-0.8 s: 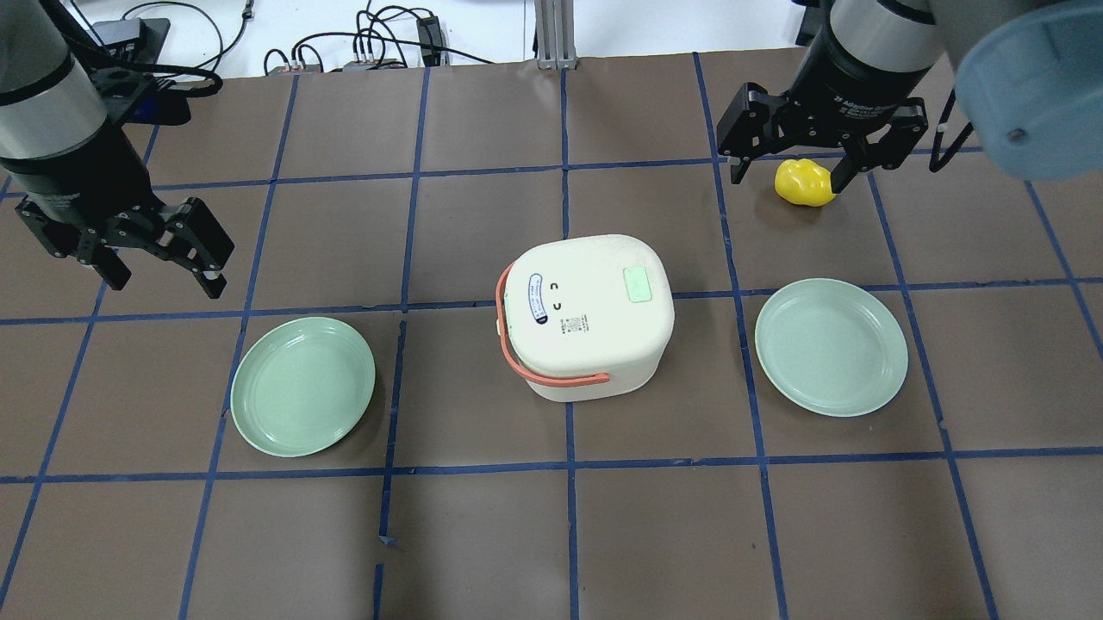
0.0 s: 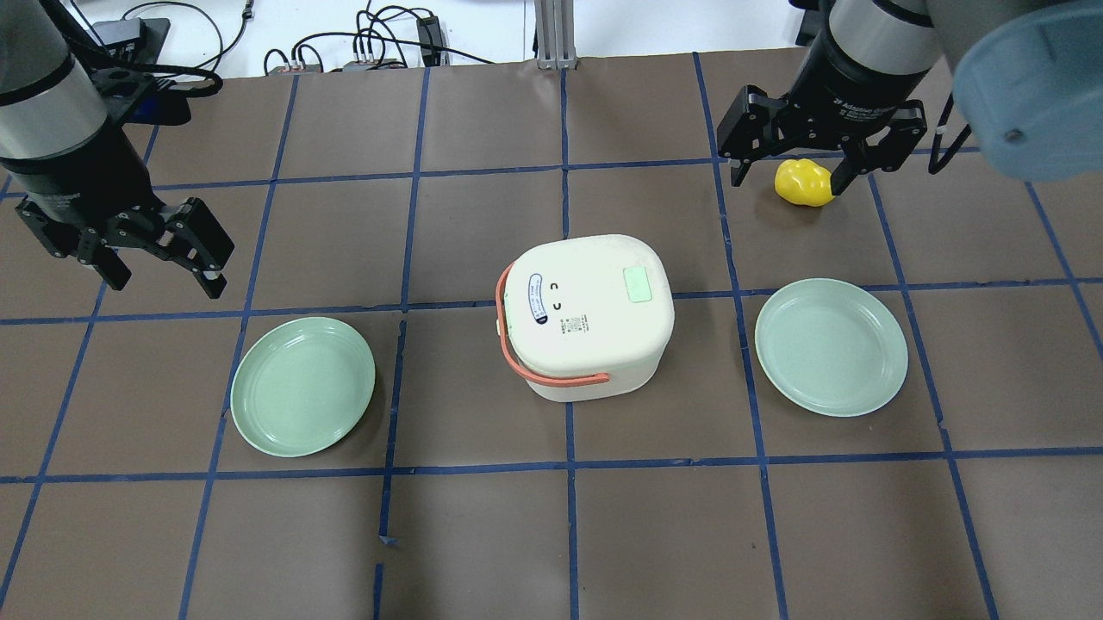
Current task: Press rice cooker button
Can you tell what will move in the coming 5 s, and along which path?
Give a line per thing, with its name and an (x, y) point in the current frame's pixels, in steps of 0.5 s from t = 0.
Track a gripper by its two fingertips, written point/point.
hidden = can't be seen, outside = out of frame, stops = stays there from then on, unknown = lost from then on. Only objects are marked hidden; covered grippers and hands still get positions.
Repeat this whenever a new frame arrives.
robot's right gripper: (739, 176)/(831, 186) (739, 178)/(831, 187) (740, 178)/(831, 188) (740, 176)/(832, 186) (739, 175)/(831, 185) (679, 185)/(770, 197) (625, 226)/(691, 232) (639, 262)/(647, 262) (644, 268)/(644, 268) stops

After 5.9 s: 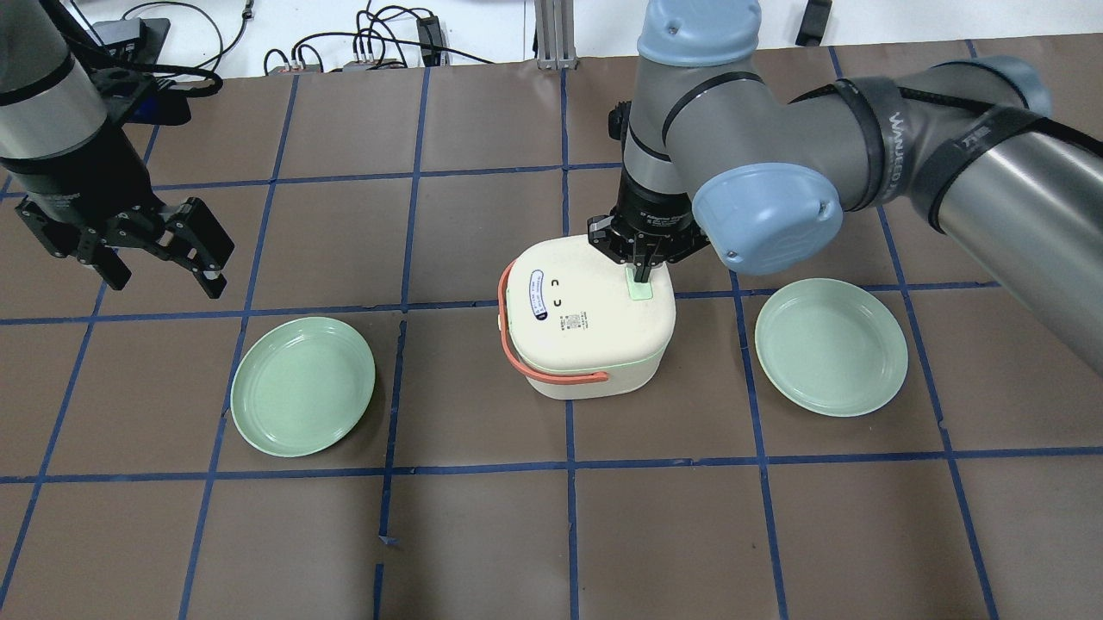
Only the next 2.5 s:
white rice cooker lid: (589, 300) (576, 282) (512, 267) stops
robot's right gripper: (641, 273)/(643, 273) (618, 199)/(658, 200) (634, 146)/(708, 147) (736, 137)/(831, 140) (764, 175)/(861, 179) (756, 178)/(851, 183)

